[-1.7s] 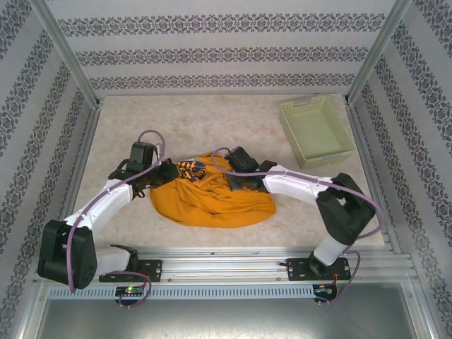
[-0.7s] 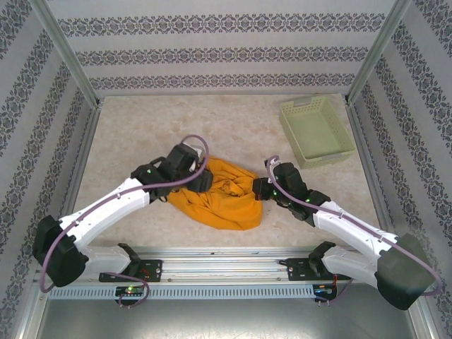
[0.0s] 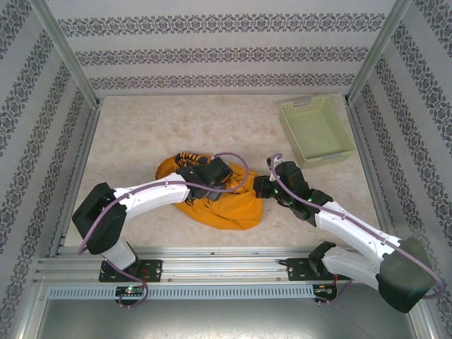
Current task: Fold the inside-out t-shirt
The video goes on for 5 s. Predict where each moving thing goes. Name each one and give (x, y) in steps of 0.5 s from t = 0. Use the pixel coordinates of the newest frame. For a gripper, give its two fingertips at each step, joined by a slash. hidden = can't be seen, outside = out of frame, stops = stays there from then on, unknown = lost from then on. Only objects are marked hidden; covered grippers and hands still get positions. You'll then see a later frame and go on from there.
orange t-shirt: (210, 191) (212, 191) (213, 186) (213, 183) (205, 178) (193, 170) (183, 165) (182, 167) (188, 167) (204, 162) (212, 167)
robot's left gripper: (202, 178)/(216, 188) (209, 175)/(210, 175) (203, 149)/(203, 149) (197, 149)/(197, 149) (195, 146)/(195, 146) (180, 127)/(180, 127) (186, 107)/(186, 107) (185, 121)/(186, 121) (178, 115)/(178, 115) (154, 88)/(154, 88) (166, 145)/(176, 142)
robot's right gripper: (254, 181)/(254, 181) (258, 180)/(258, 180) (259, 169)/(260, 169) (230, 179)/(245, 176) (210, 187)/(221, 186) (224, 163)/(224, 163) (196, 162)/(206, 159) (185, 161)/(197, 158) (201, 158)/(201, 158) (248, 99)/(248, 99) (220, 146)/(220, 146)

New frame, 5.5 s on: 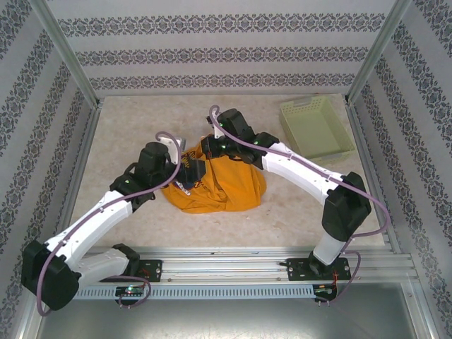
orange t-shirt: (215, 180) (216, 179) (214, 179) (211, 181) (211, 187) (212, 192) stops
robot's left gripper: (187, 162)/(204, 164) (199, 164)/(209, 165) (204, 161)/(204, 161) (198, 155)/(199, 155) (173, 141)/(173, 141) (190, 185)/(191, 185) (194, 178)/(194, 178) (194, 184)/(194, 184) (193, 189)/(193, 189) (196, 185)/(196, 185) (196, 186)/(196, 186)
robot's right gripper: (203, 146)/(203, 146) (200, 144)/(200, 144) (214, 148)/(225, 146) (225, 195)/(235, 193) (247, 165)/(247, 165) (246, 190)/(257, 189) (223, 188)/(236, 185) (232, 216)/(232, 216) (231, 206)/(239, 203) (221, 183)/(232, 180) (236, 164)/(246, 163)

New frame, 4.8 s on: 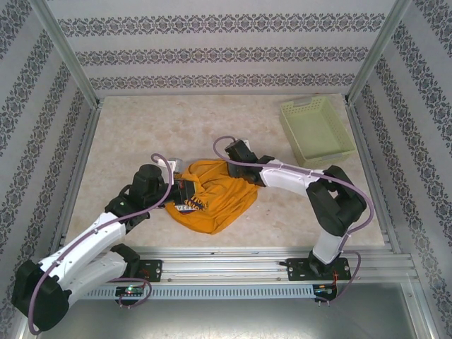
robot's left gripper: (196, 185)/(196, 185) (196, 186)/(196, 186) (196, 186)/(196, 186) (197, 187)/(197, 187) (191, 181)/(191, 181) (179, 167)/(182, 166) (207, 193)/(220, 199) (221, 193)/(227, 196) (222, 189)/(223, 190) (222, 193)/(227, 195) (223, 192)/(224, 192)
robot's right gripper: (234, 165)/(243, 164) (225, 172)/(234, 170) (223, 173)/(231, 172) (217, 170)/(227, 168) (224, 164)/(224, 164) (234, 182)/(234, 182) (230, 182)/(230, 182) (224, 183)/(224, 183) (230, 183)/(230, 183) stops

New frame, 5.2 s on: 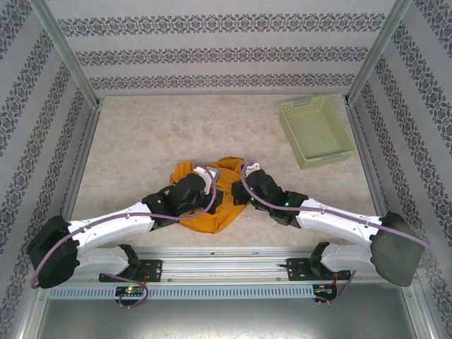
robot's left gripper: (222, 193)/(222, 193) (220, 189)/(220, 189) (220, 186)/(220, 186) (215, 180)/(215, 180) (217, 180)/(217, 180) (219, 179)/(220, 179) (221, 180)/(221, 180) (211, 179)/(219, 180) (210, 194)/(224, 200) (222, 200)/(222, 201) (244, 204)/(244, 204)
robot's right gripper: (233, 186)/(233, 186) (234, 183)/(238, 182) (225, 203)/(240, 196) (235, 196)/(246, 192) (233, 198)/(243, 192) (222, 199)/(230, 194) (219, 194)/(222, 192) (229, 183)/(229, 183) (237, 176)/(237, 176) (254, 175)/(254, 175) (276, 178)/(276, 178)

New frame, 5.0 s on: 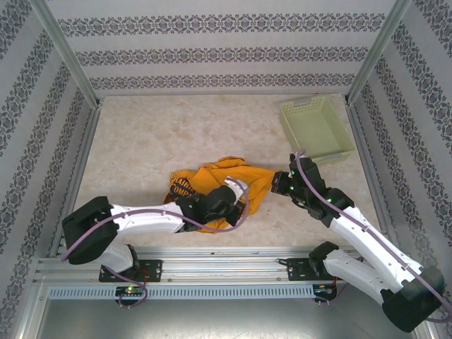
robot's left gripper: (243, 204)/(243, 204) (254, 211)/(254, 211) (257, 214)/(257, 214) (257, 215)/(258, 216) (245, 212)/(250, 216) (235, 190)/(243, 194) (224, 184)/(233, 186) (225, 186)/(234, 189) (223, 186)/(232, 189) (212, 182)/(222, 183) (213, 184)/(223, 186)
robot's right gripper: (275, 178)/(275, 178) (285, 194)/(293, 199) (266, 211)/(275, 214) (259, 193)/(271, 197) (255, 195)/(267, 197) (264, 201)/(268, 201) (266, 200)/(269, 200) (258, 199)/(266, 201) (264, 199)/(264, 199) (280, 214)/(280, 214) (278, 204)/(288, 209)

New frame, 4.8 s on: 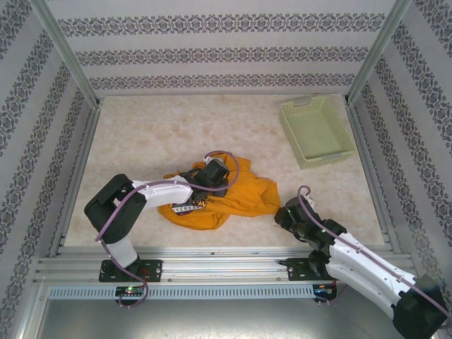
orange t-shirt: (216, 194) (216, 194) (216, 194) (217, 194) (219, 193) (219, 193) (219, 194) (218, 193) (201, 180) (179, 172) (184, 186)
robot's left gripper: (211, 183)/(222, 185) (213, 185)/(224, 187) (214, 185)/(225, 187) (213, 186)/(224, 189) (209, 184)/(220, 187) (210, 183)/(222, 187) (206, 176)/(224, 182) (164, 178)/(186, 176) (166, 158)/(166, 158) (172, 149)/(172, 149) (191, 181)/(212, 183)
robot's right gripper: (279, 215)/(287, 219) (268, 193)/(276, 198) (260, 182)/(268, 185) (267, 182)/(267, 182) (281, 178)/(281, 178) (279, 173)/(279, 173) (288, 186)/(288, 186) (289, 188)/(289, 188) (273, 167)/(273, 167) (253, 138)/(253, 138) (248, 155)/(262, 158)

